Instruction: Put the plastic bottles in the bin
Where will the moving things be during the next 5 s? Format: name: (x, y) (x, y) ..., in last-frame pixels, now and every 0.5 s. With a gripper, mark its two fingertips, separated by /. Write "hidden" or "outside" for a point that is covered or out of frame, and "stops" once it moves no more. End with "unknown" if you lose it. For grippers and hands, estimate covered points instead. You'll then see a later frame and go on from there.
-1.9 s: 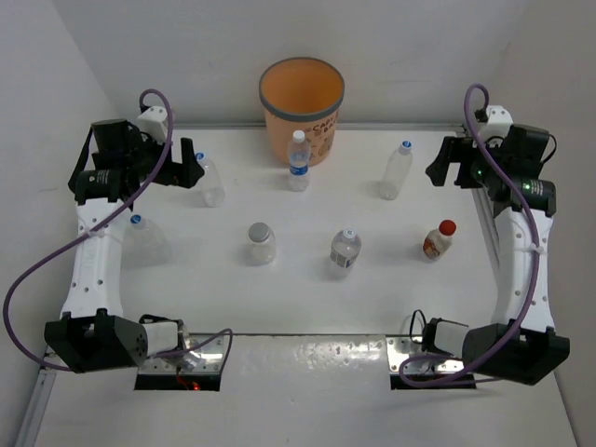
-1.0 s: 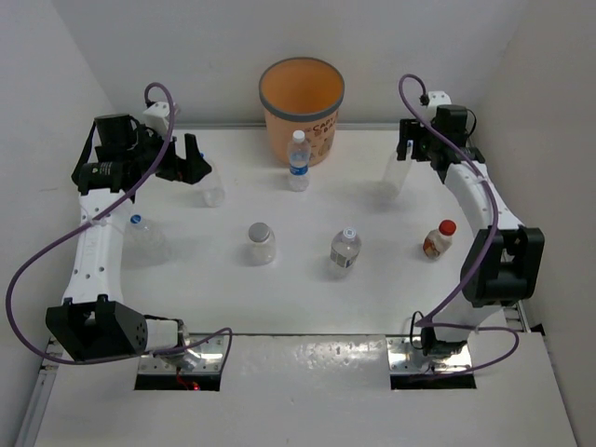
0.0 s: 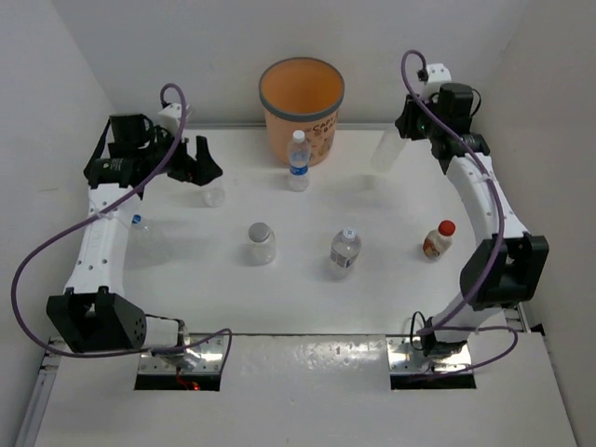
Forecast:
clear bottle with blue cap: (391, 145) (340, 33) (317, 94) hidden hidden hidden hidden hidden hidden hidden hidden
bottle with blue label: (298, 162) (298, 162) (298, 162) (298, 162) (298, 162) (301, 155) (311, 113) (303, 85) hidden hidden hidden
bottle with black and white label: (345, 252) (345, 252) (345, 252) (345, 252) (345, 252) (345, 252) (345, 252) (345, 252) (345, 252) (344, 248) (339, 225)
robot's left gripper: (197, 161)/(222, 171) (242, 166)/(260, 177) (260, 151)/(281, 159) (282, 141)/(302, 151) (293, 136)/(313, 146) (297, 135)/(307, 140) (303, 121)/(312, 128) (285, 32)/(299, 37) (270, 89)/(300, 97) (194, 45)/(230, 46) (87, 136)/(128, 126)
robot's right gripper: (398, 122)/(407, 120) (360, 17)/(372, 12) (314, 76)/(339, 64) (329, 78)/(363, 68) (347, 78)/(382, 68) (354, 103)/(387, 93) (390, 132)/(422, 123) (365, 200)/(390, 183) (341, 234)/(361, 208) (335, 241)/(354, 216) (343, 232)/(349, 224)

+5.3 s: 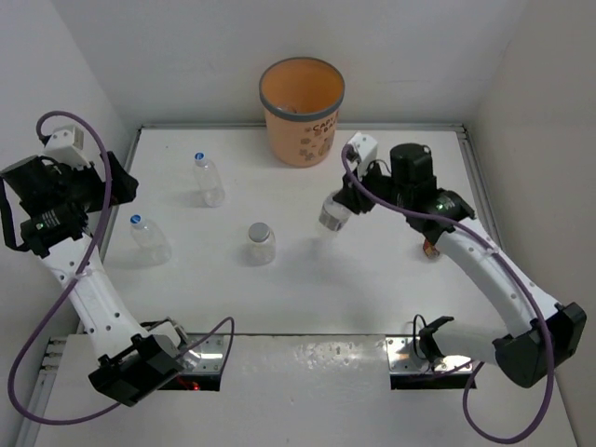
bottle with black and white label: (336, 210) (313, 129) (312, 79) (319, 75) (312, 110) (306, 120) stops
large clear bottle with blue cap: (150, 240) (150, 240) (150, 240) (150, 240) (151, 240) (154, 239) (169, 227) (229, 215) (289, 234) (309, 249) (314, 248)
robot's left gripper: (98, 188)/(135, 181) (112, 224)/(146, 213) (126, 233)/(159, 222) (131, 230)/(165, 220) (136, 228)/(169, 220) (138, 231)/(168, 225) (145, 235)/(179, 239) (162, 234)/(171, 237) (149, 223)/(170, 238) (157, 192)/(180, 209) (155, 192)/(179, 206)
robot's right gripper: (334, 195)/(340, 188) (318, 105)/(325, 96) (324, 56)/(334, 50) (323, 58)/(338, 50) (314, 82)/(342, 66) (318, 83)/(347, 65) (323, 88)/(352, 71) (347, 89)/(375, 75) (350, 111)/(376, 96) (311, 222)/(326, 200) (311, 261)/(322, 236)

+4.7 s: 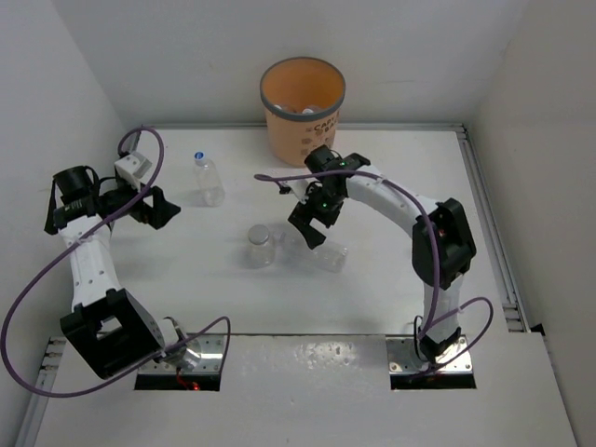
bottle with black and white label: (306, 120) (306, 120) (306, 120) (306, 120) (312, 126) (314, 128) (314, 128) (315, 127) (320, 127) stops
large clear bottle with blue cap: (312, 250) (315, 247) (335, 88) (312, 69) (303, 83) (293, 98) (292, 109) stops
clear bottle with blue cap: (209, 181) (209, 181) (209, 181) (209, 181) (209, 181) (209, 181) (224, 140) (265, 68) (298, 102) (309, 111) (310, 112)
small bottle with red cap: hidden hidden (439, 240) hidden (439, 240) (439, 240) (439, 240) (439, 240) (438, 240) (436, 239) (434, 223)
robot's left gripper: (157, 191)/(180, 208) (153, 183)/(177, 194) (159, 147)/(182, 157) (177, 128)/(202, 138) (188, 146)/(214, 153) (202, 156)/(225, 165) (206, 119)/(221, 125) (272, 38)/(288, 50) (288, 79)/(310, 89) (248, 82)/(270, 95) (205, 159)/(222, 179)
robot's right gripper: (311, 246)/(324, 222) (317, 269)/(326, 248) (328, 105)/(339, 95) (303, 78)/(314, 70) (295, 97)/(322, 84) (303, 61)/(334, 47) (380, 105)/(415, 99) (428, 175)/(467, 176) (419, 221)/(455, 223) (425, 235)/(450, 237) (427, 176)/(430, 176)

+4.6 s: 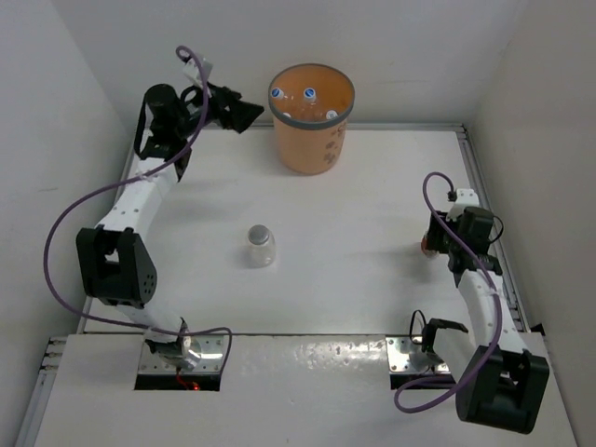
small bottle with red cap: (436, 238) (434, 220) (432, 202) (432, 200) (417, 163) (372, 48) (335, 65) (315, 96) (312, 101) stops
clear jar with silver lid: (261, 246) (261, 246) (261, 246) (261, 246) (261, 246) (261, 246) (261, 246) (261, 246) (261, 246) (266, 250) (273, 249)
robot's left gripper: (241, 94)/(262, 106) (204, 164)/(221, 185) (205, 176)/(222, 198) (203, 178)/(221, 199) (204, 184)/(222, 203) (210, 179)/(227, 198) (217, 178)/(235, 197) (231, 210)/(239, 240) (254, 227)/(254, 258) (260, 222)/(260, 252) (264, 219)/(269, 249)
robot's right gripper: (427, 234)/(448, 235) (420, 161)/(429, 159) (412, 181)/(444, 182) (416, 197)/(446, 196) (420, 201)/(439, 199) (362, 56)/(384, 50) (318, 73)/(341, 67) (322, 58)/(355, 48) (379, 94)/(415, 87) (383, 122)/(417, 116) (381, 131)/(413, 125)

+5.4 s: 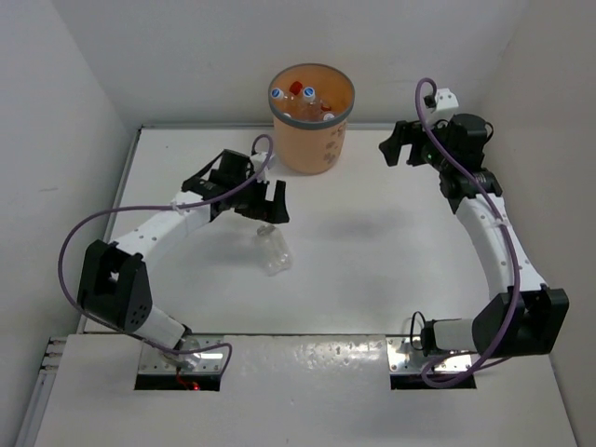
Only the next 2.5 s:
clear jar with silver lid: (274, 250) (274, 250) (277, 245) (278, 123) (276, 22) (324, 86)
robot's left gripper: (263, 212)/(289, 219) (257, 243)/(286, 234) (268, 247)/(291, 240) (256, 101)/(283, 103) (270, 20)/(295, 26) (301, 55)/(327, 65)
robot's right gripper: (381, 144)/(414, 138) (383, 156)/(416, 149) (388, 158)/(421, 151) (386, 160)/(418, 153) stops

